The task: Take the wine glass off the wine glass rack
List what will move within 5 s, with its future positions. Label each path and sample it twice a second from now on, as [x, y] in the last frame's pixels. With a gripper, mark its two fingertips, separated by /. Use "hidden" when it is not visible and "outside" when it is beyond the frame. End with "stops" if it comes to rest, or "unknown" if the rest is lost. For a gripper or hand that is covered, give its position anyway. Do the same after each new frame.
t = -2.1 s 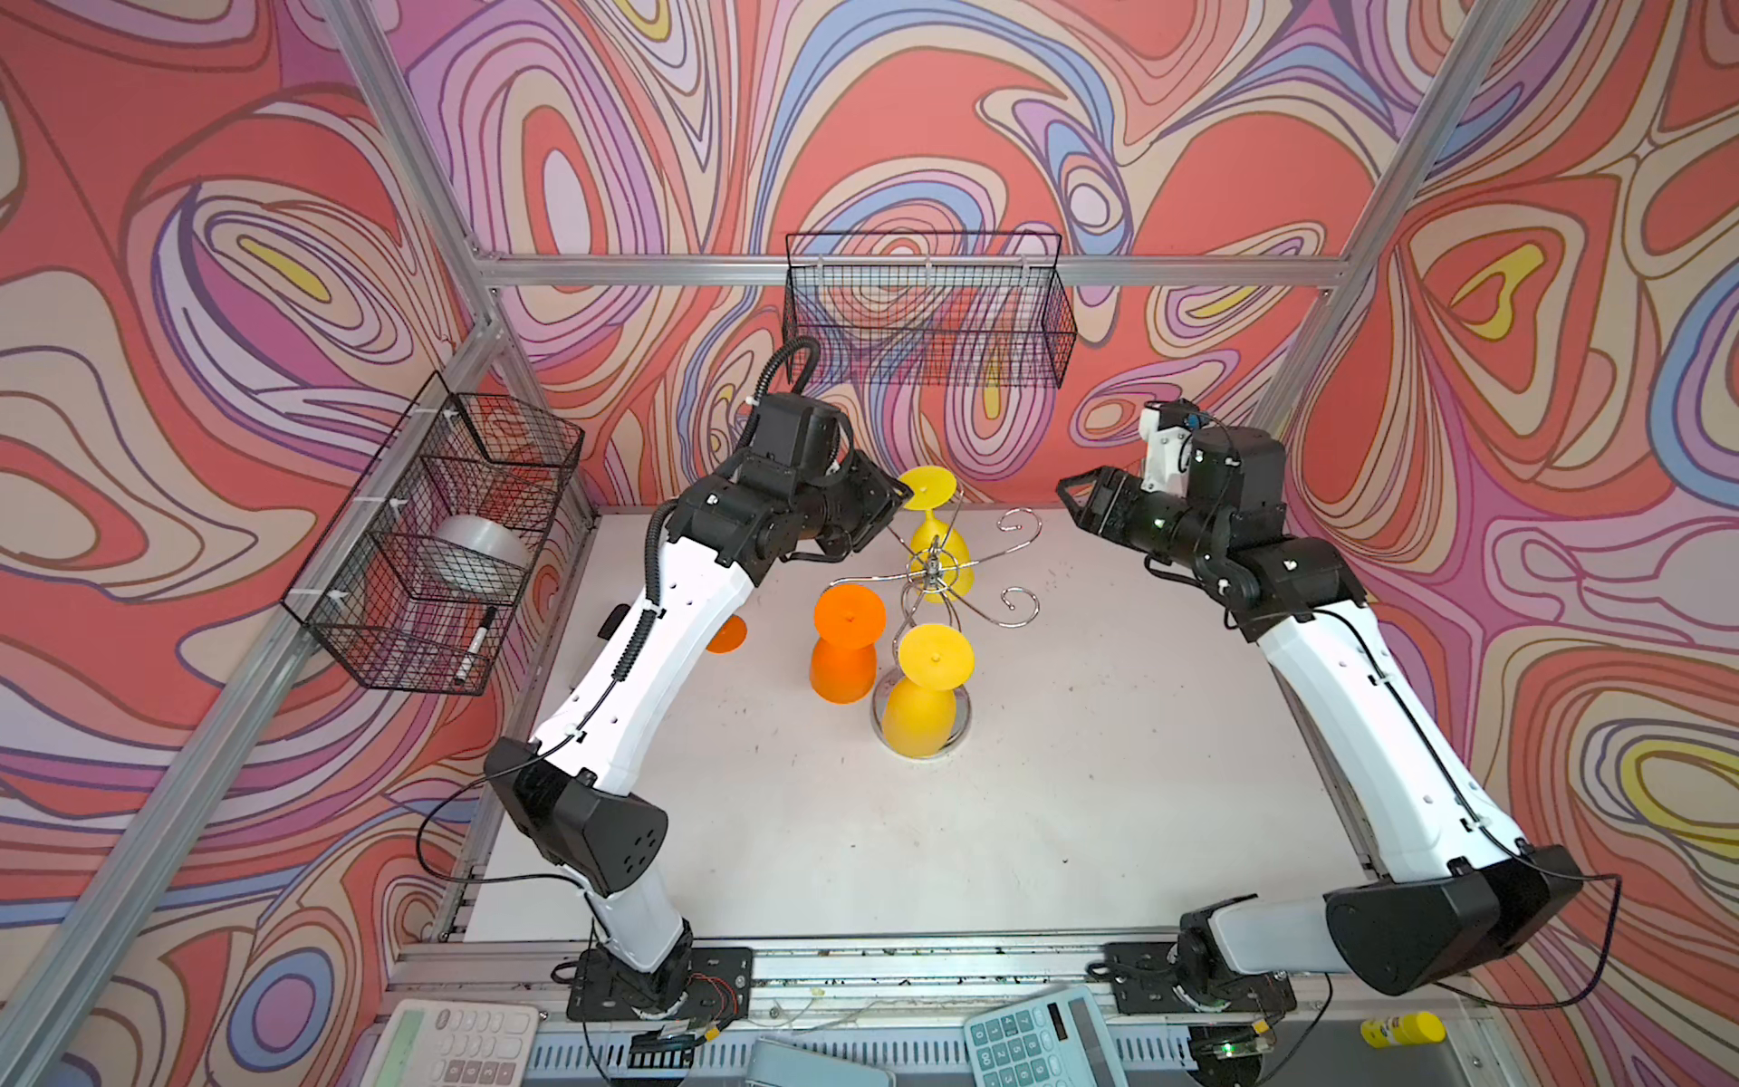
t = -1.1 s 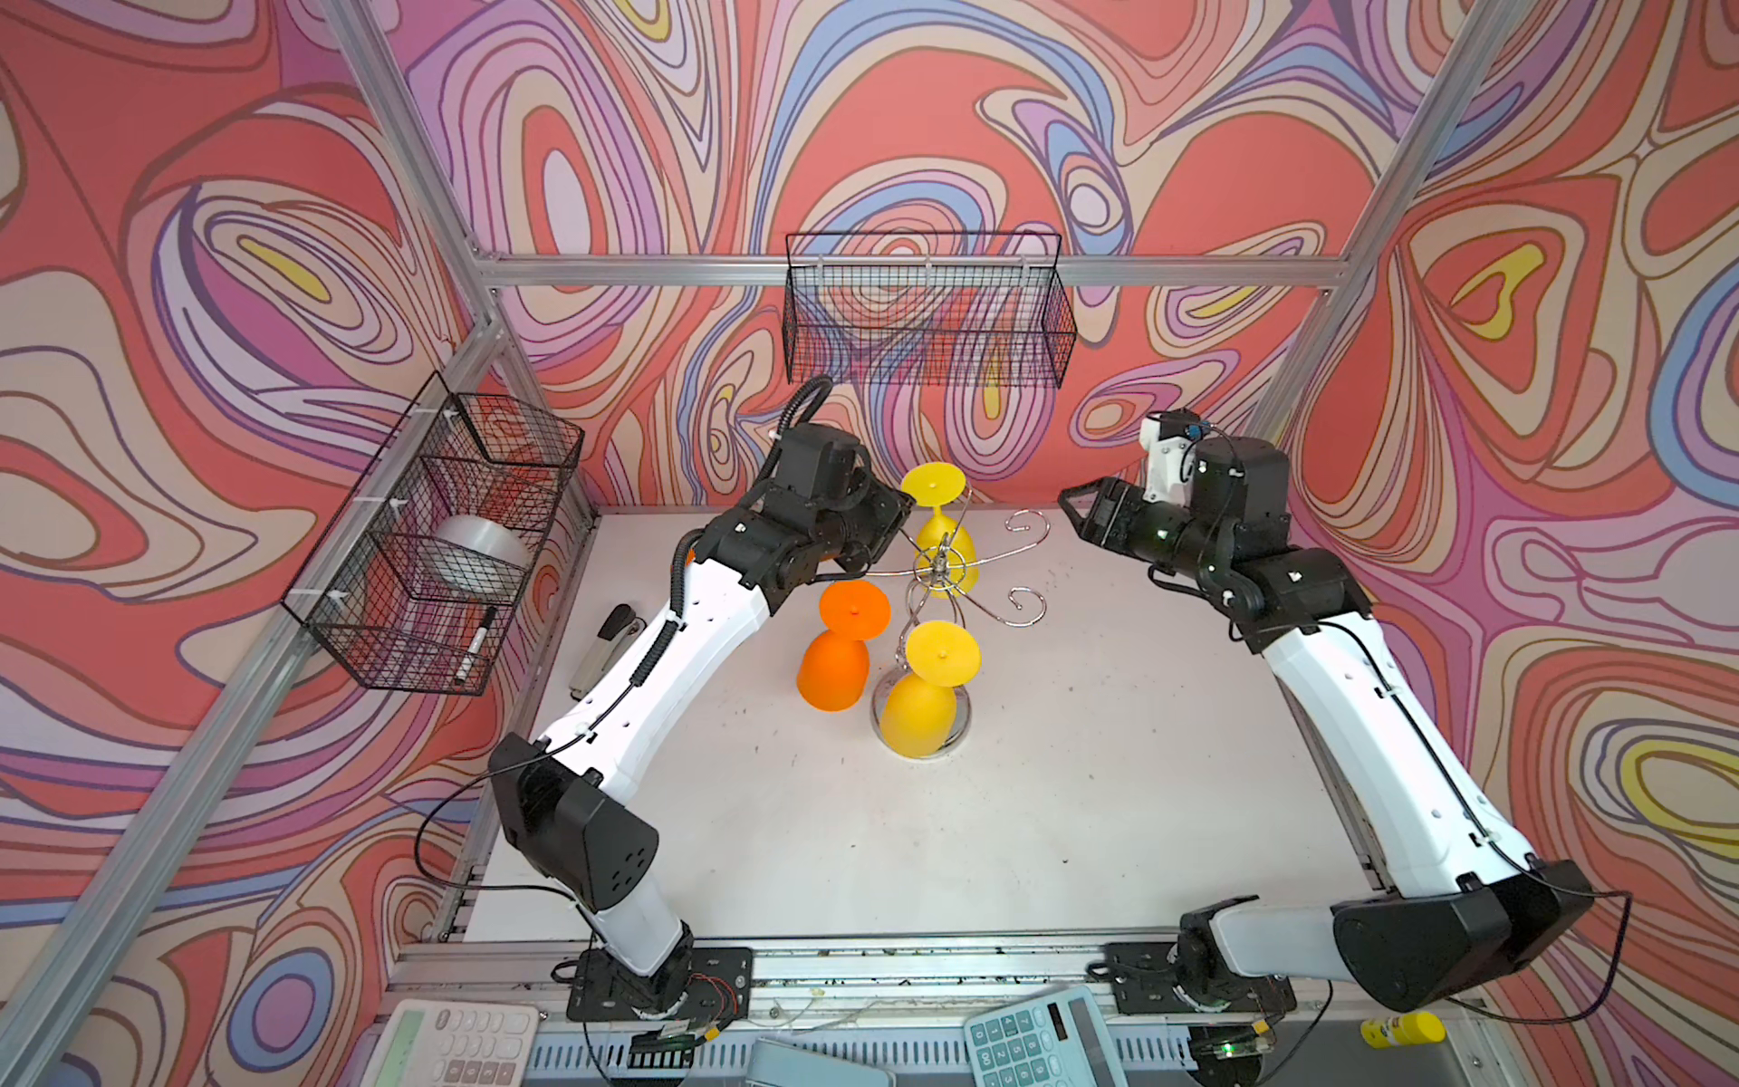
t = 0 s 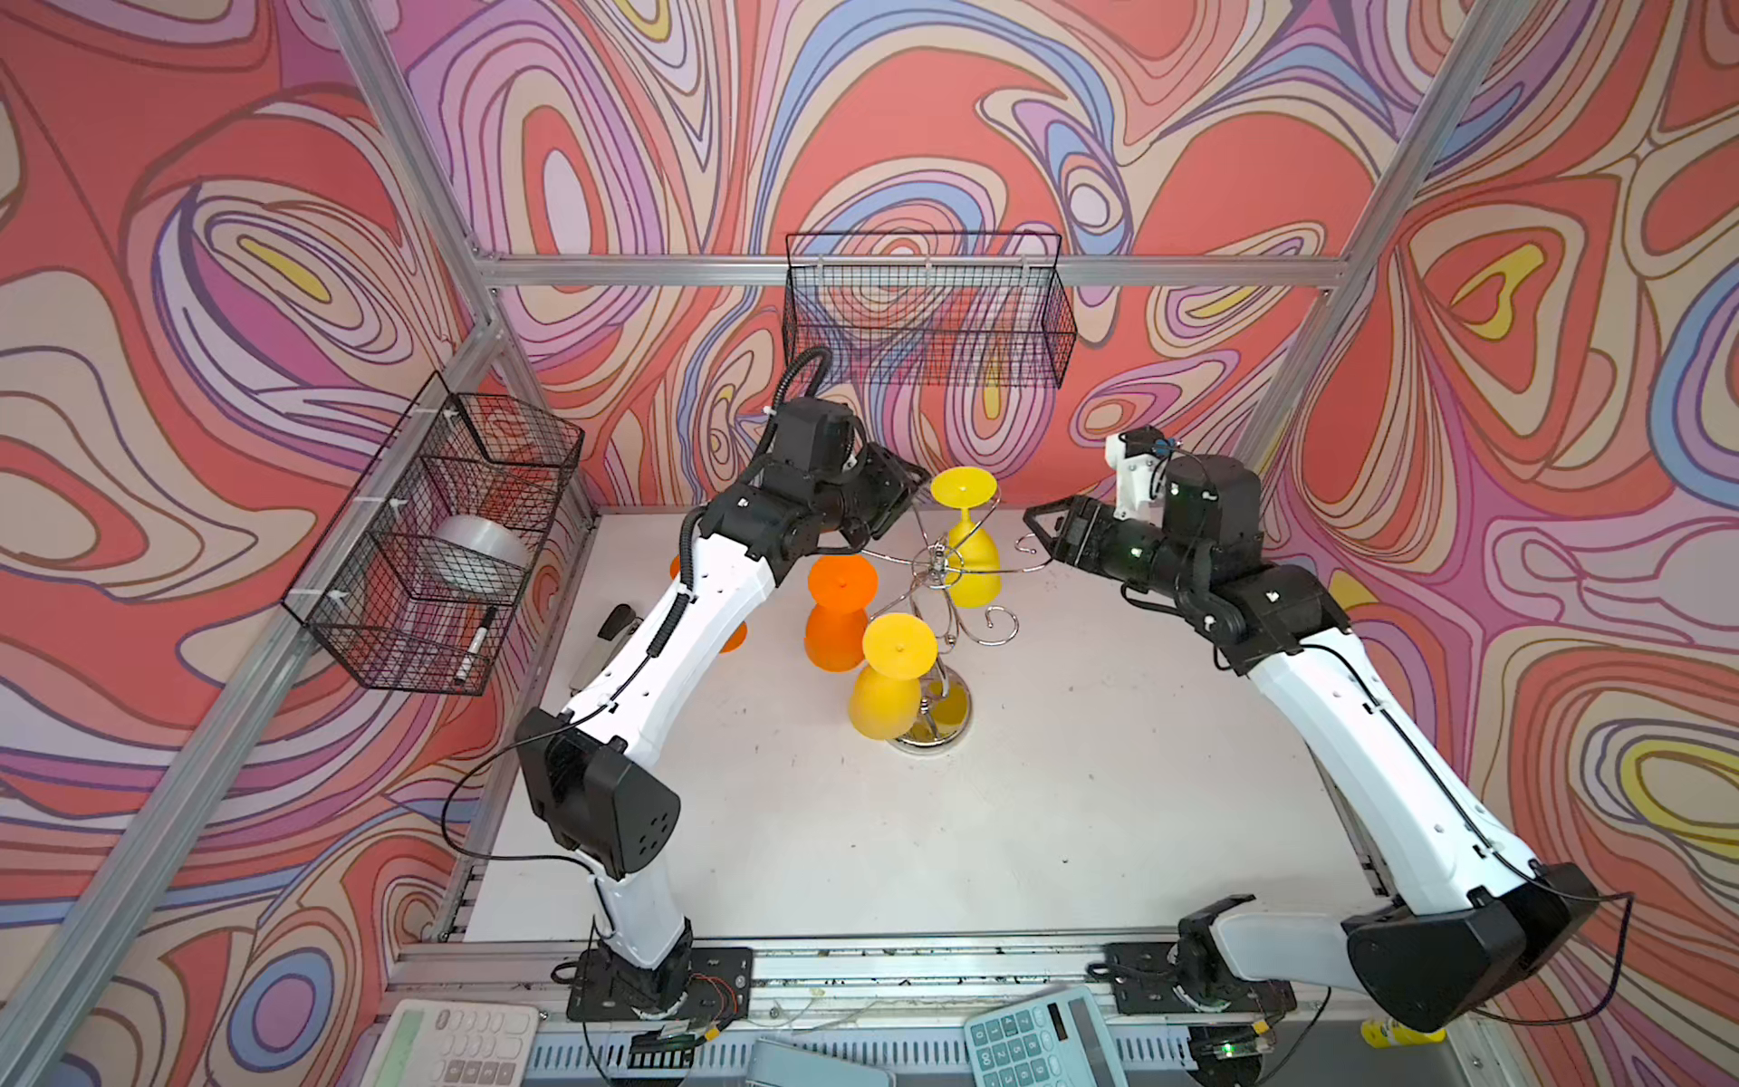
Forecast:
robot's left gripper: [911, 498]/[928, 475] [895, 496]/[925, 459] [884, 469]/[910, 434] [900, 437]/[924, 411] [902, 476]/[927, 453] [919, 473]/[944, 451] [926, 471]/[951, 453] [908, 484]/[936, 470] [911, 489]/[940, 478] [936, 491]/[963, 477] [944, 483]/[962, 473]
robot's right gripper: [1026, 514]/[1054, 524] [1034, 500]/[1064, 511] [1039, 497]/[1071, 509] [1038, 469]/[1070, 480] [1036, 477]/[1068, 487] stops

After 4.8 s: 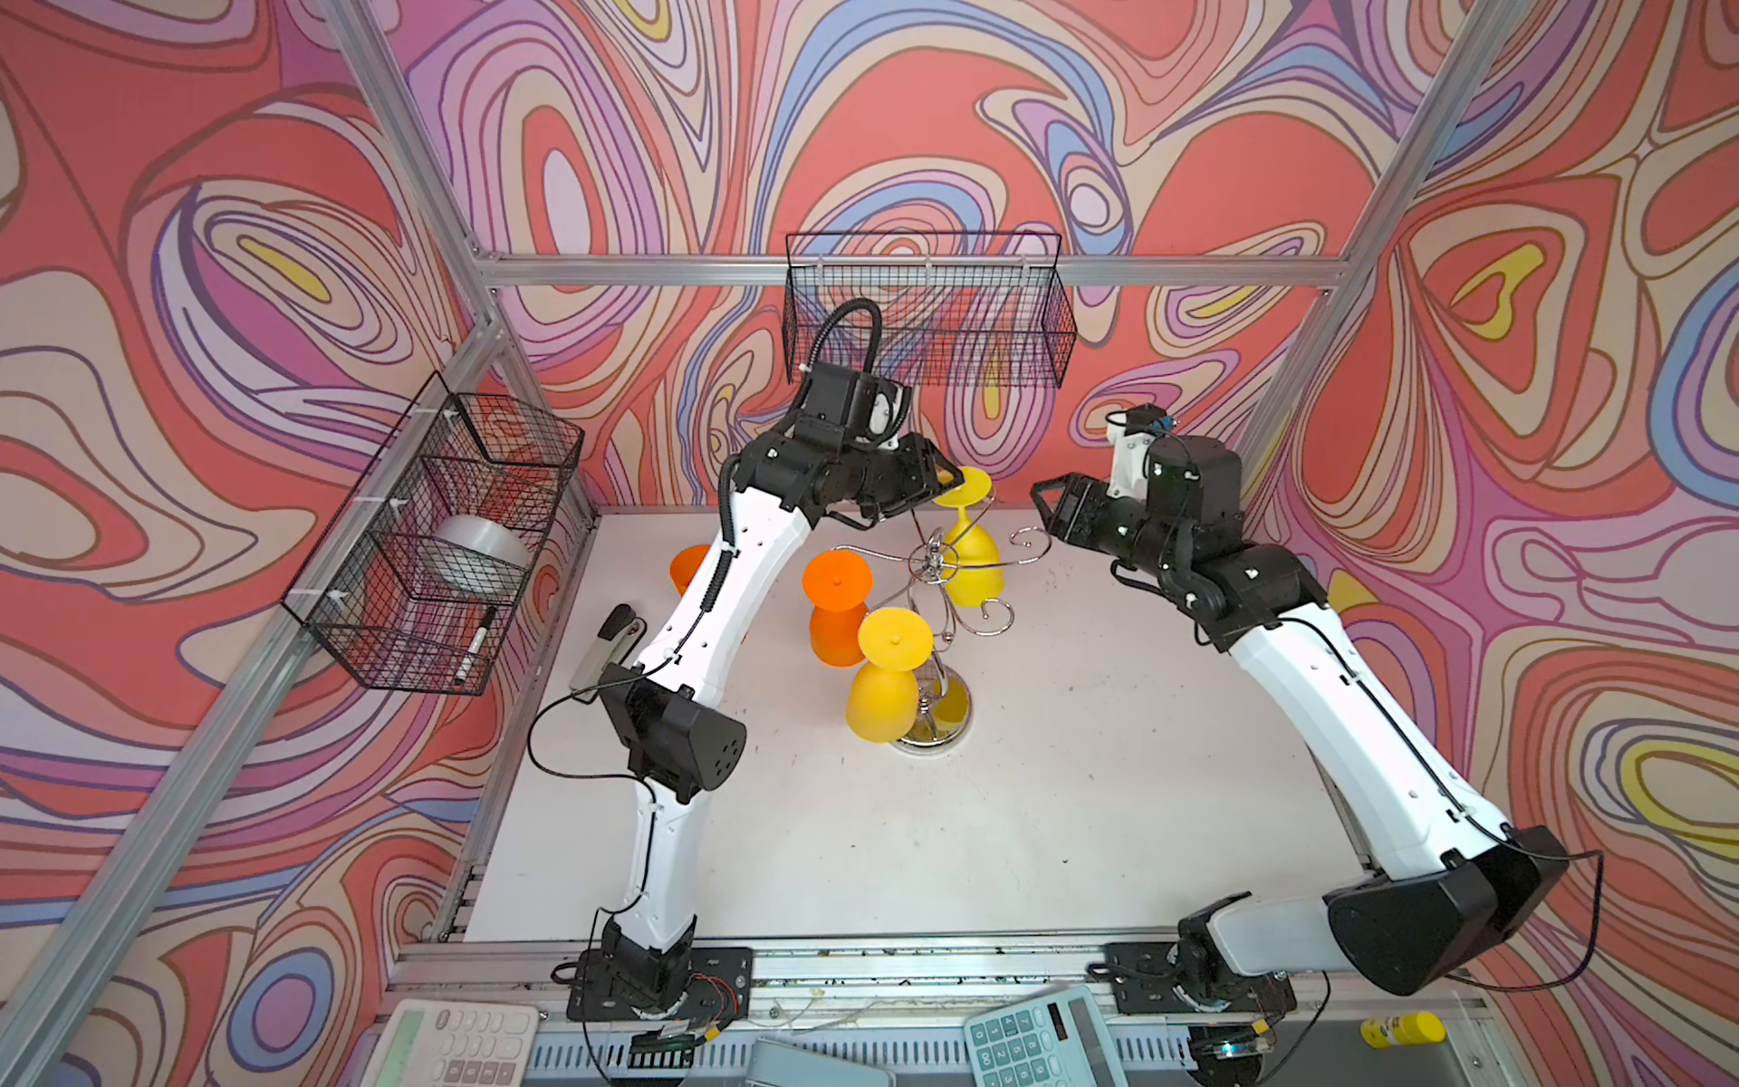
yellow wine glass: [967, 541] [951, 516] [954, 533] [960, 515] [967, 519] [981, 521] [985, 513] [974, 519] [948, 503] [898, 473] [823, 459]
robot's left gripper: [938, 490]/[963, 478] [953, 469]/[965, 461] [962, 485]/[963, 484] [959, 458]/[960, 457] [960, 473]/[961, 472] [966, 460]/[966, 459] [981, 469]/[982, 468] [971, 468]/[972, 467] [929, 467]/[930, 466] [905, 422]/[906, 422] [811, 411]/[812, 411]

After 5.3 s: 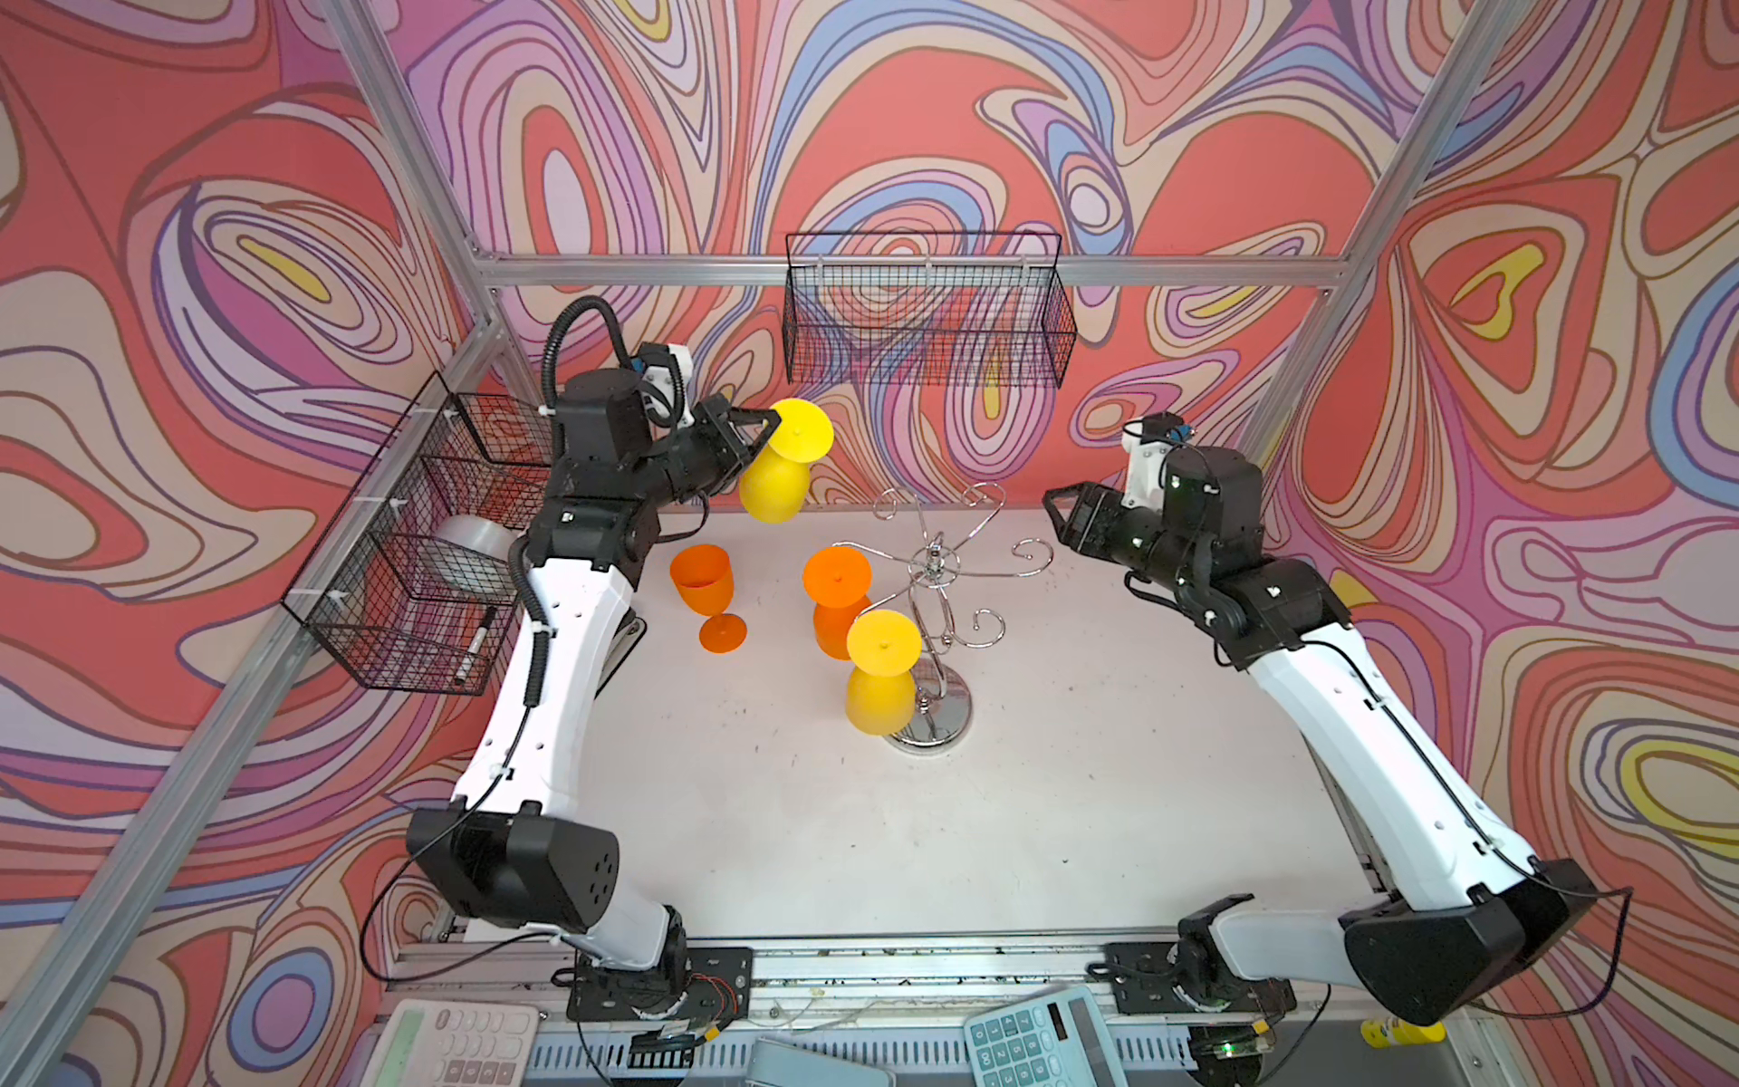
yellow wine glass: [783, 462] [751, 530] [744, 556] [752, 553] stops
yellow wine glass: [880, 674] [880, 672] [880, 672] [880, 673] [880, 674] [879, 669] [876, 667] [878, 673] [902, 664] [960, 639] [1010, 631]
orange wine glass: [840, 601] [840, 601] [840, 601] [840, 601] [840, 601] [840, 597] [838, 597] [830, 608] [847, 603] [900, 580] [945, 580]
chrome wine glass rack: [935, 617] [935, 617] [935, 617] [935, 617] [934, 617] [929, 615] [927, 614] [922, 613] [943, 603] [992, 586] [1033, 579]
robot's left gripper: [775, 420]/[776, 419] [742, 496]/[743, 495] stops
robot's right gripper: [1046, 496]/[1078, 506] [1050, 532]/[1086, 542] [1039, 652]/[1080, 648] [959, 731]/[997, 703] [943, 714]/[987, 686] [920, 692]/[956, 667] [925, 682]/[946, 668] [928, 672]/[936, 667] [936, 666]/[942, 662] [991, 642]/[998, 640] [1030, 632]/[1037, 632]

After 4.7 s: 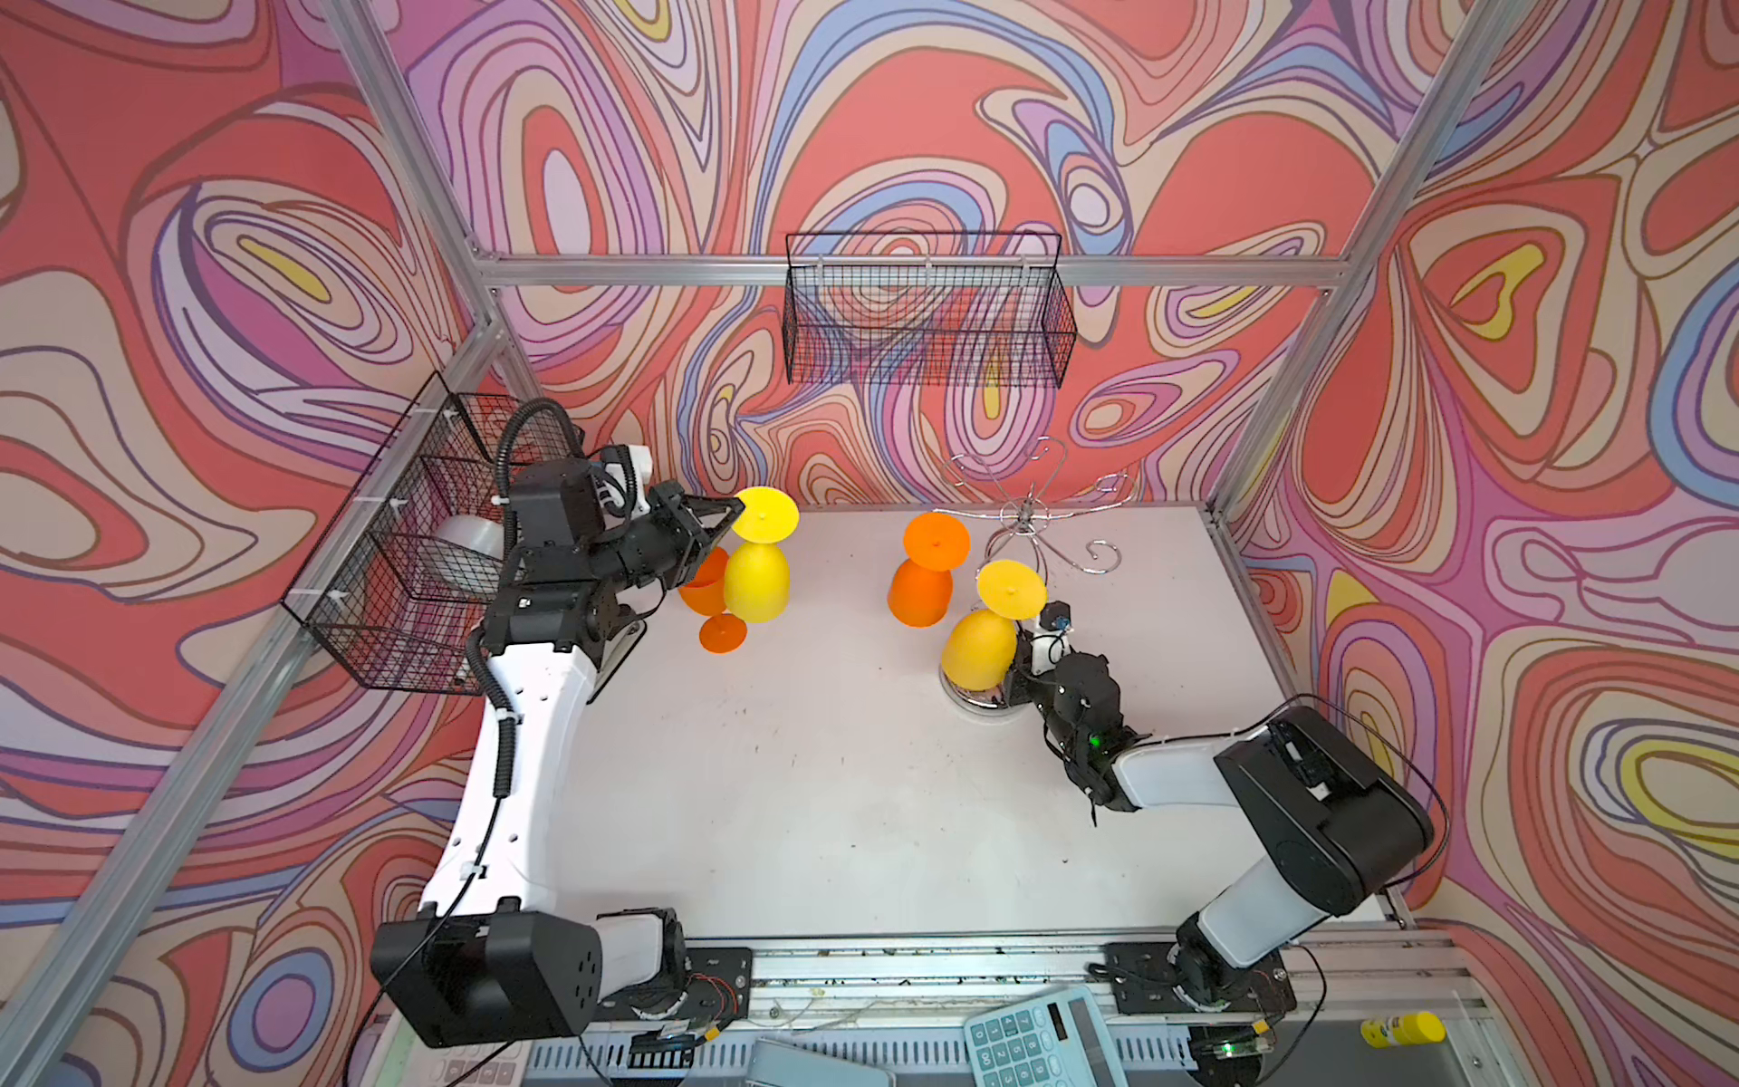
yellow wine glass: [989, 628] [1024, 634] [1041, 627] [1049, 619] [1051, 630] [1060, 647] [1055, 638] [1065, 633] stops
orange wine glass: [927, 571] [957, 587] [981, 583] [998, 573] [999, 583] stops
chrome wine glass rack: [1013, 579] [1046, 579] [1067, 578] stops
robot's right gripper: [1011, 635]/[1018, 634] [1039, 632]/[1046, 632] [1075, 632]/[1083, 634] [1077, 621]/[1092, 627] [1071, 617]/[1112, 633] [1077, 623]/[1127, 644] [1086, 625]/[1138, 650] [1109, 626]/[1164, 656] [1146, 626]/[1203, 660] [1185, 613]/[1243, 653] [1247, 524]/[1310, 570]

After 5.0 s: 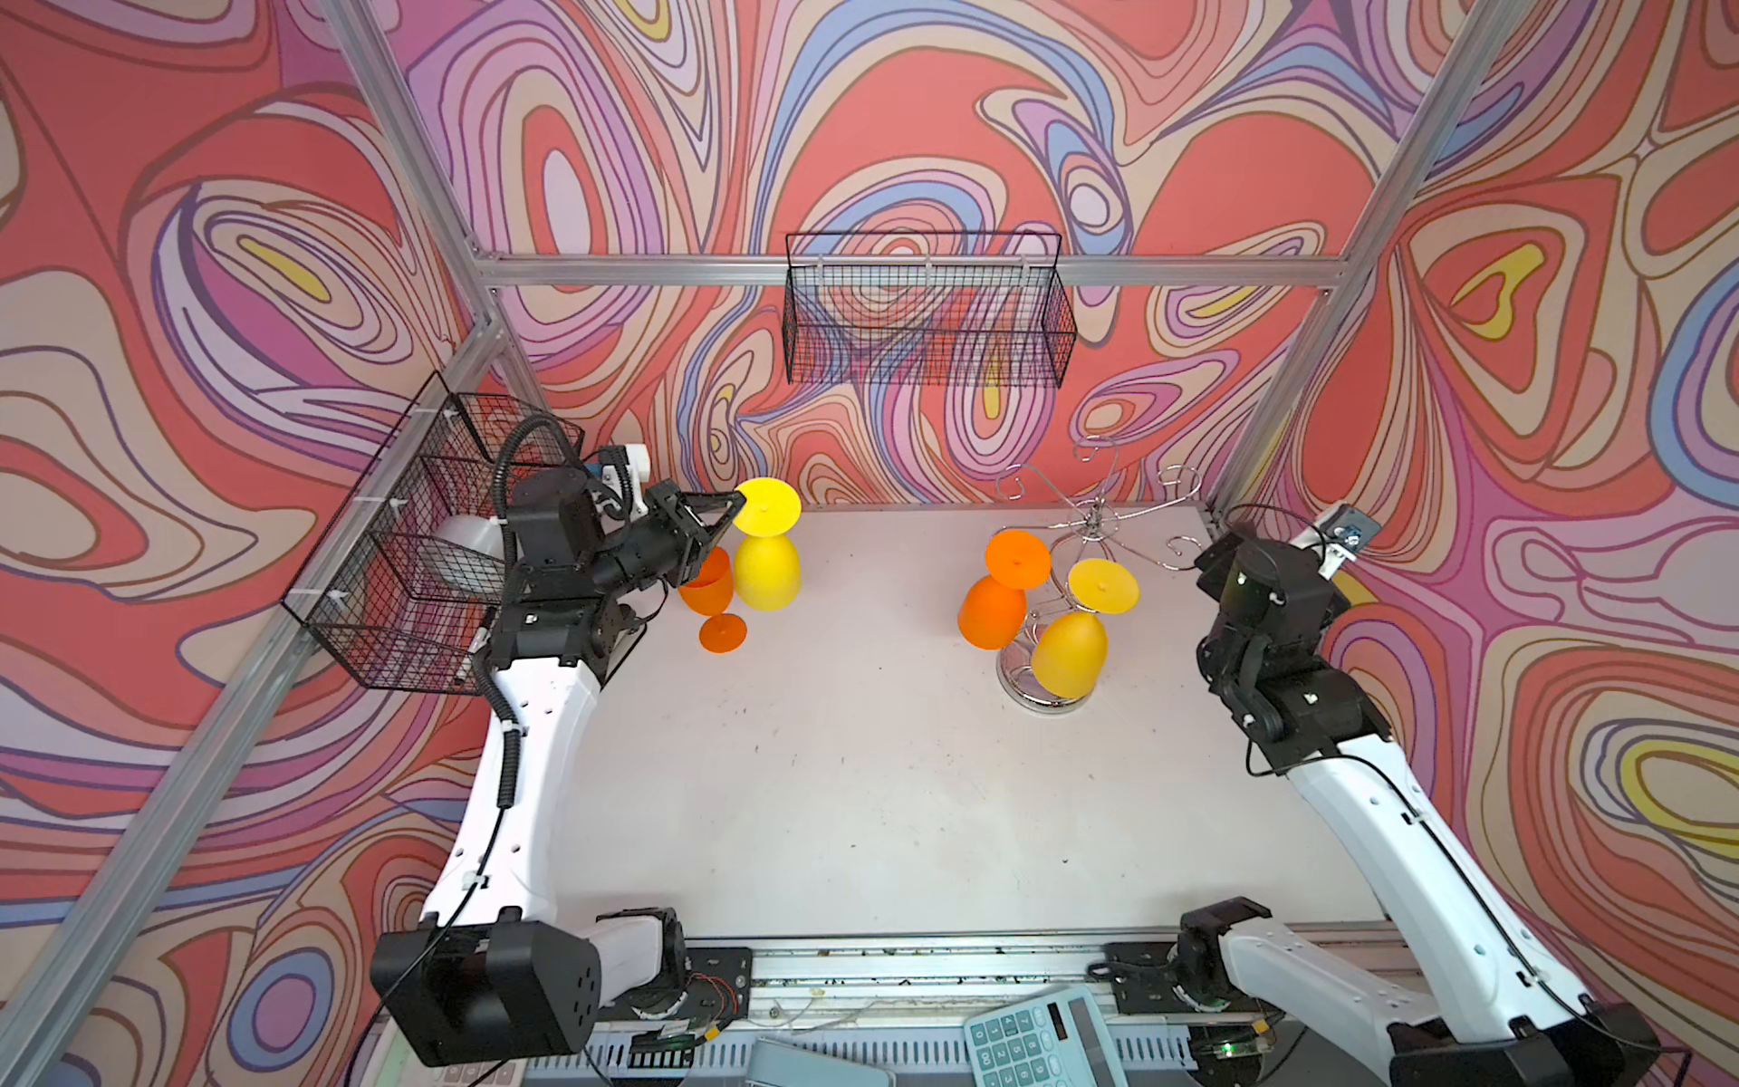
yellow wine glass: [766, 546] [766, 543] [764, 528] [755, 476] [732, 473] [712, 482] [704, 485] [707, 493] [713, 498] stops
robot's left gripper: [741, 501]/[741, 500] [742, 501]/[742, 500] [738, 488]/[738, 487] [710, 432]/[709, 431] [677, 435]/[676, 434] [649, 457]/[648, 456] [638, 462]/[637, 461] stops
robot's right gripper: [1247, 524]/[1310, 570] [1248, 420]/[1321, 459] [920, 490]/[983, 459] [832, 521]/[872, 513] [791, 489]/[809, 516] [766, 493]/[779, 528] [752, 488]/[763, 520] [770, 491]/[778, 516] [768, 503]/[773, 521] [773, 500]/[774, 509] [780, 498]/[779, 500]

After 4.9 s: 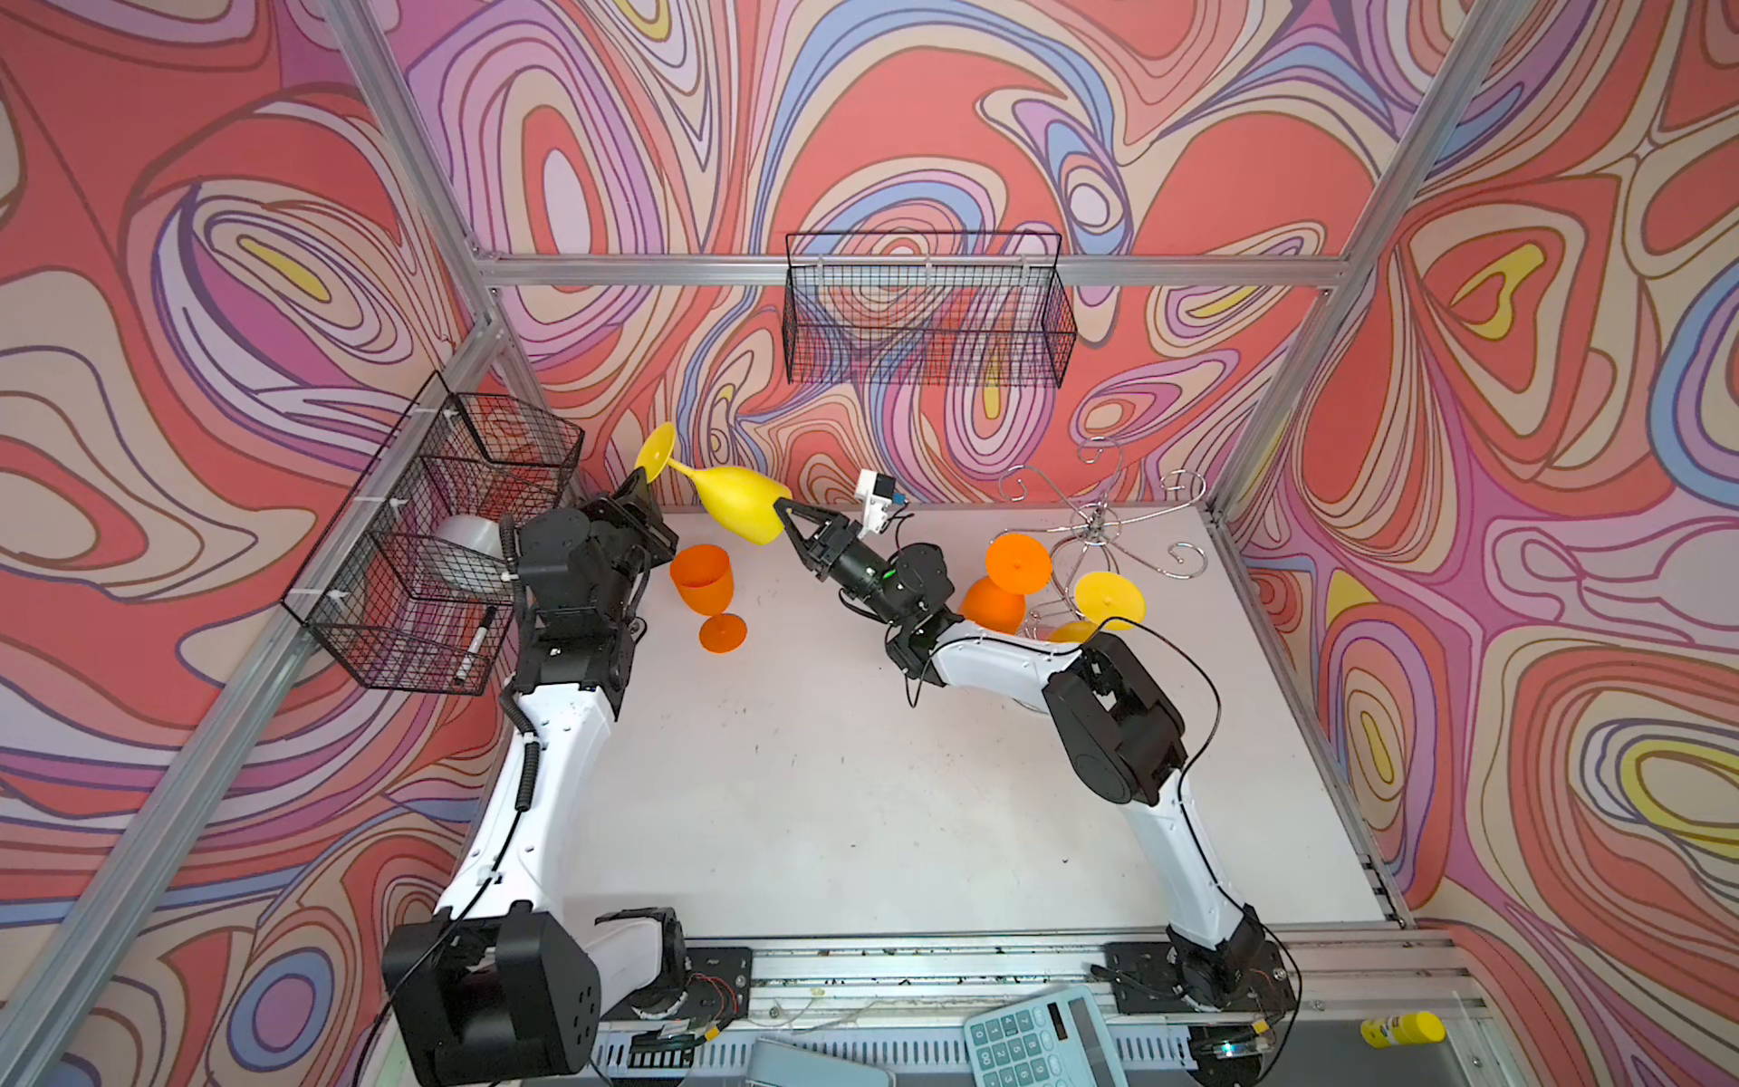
yellow wine glass: [723, 492] [728, 481] [728, 486] [736, 508] [758, 486] [774, 484] [798, 514] [807, 551] [804, 572] [804, 581] [806, 588]
robot's left gripper: [646, 474]/[645, 473] [646, 469]/[645, 468] [671, 484]/[634, 449] [678, 465]/[642, 404] [658, 477]/[664, 411] [642, 511]/[683, 460] [645, 524]/[710, 493] [647, 541]/[718, 521] stops
robot's right gripper: [777, 501]/[777, 504] [785, 492]/[785, 492] [781, 491]/[781, 491] [781, 509]/[781, 509] [792, 492]/[792, 492] [784, 486]/[784, 486] [790, 502]/[790, 502] [800, 553]/[800, 553] [797, 581]/[797, 581] [798, 587]/[798, 587] [797, 599]/[797, 599]

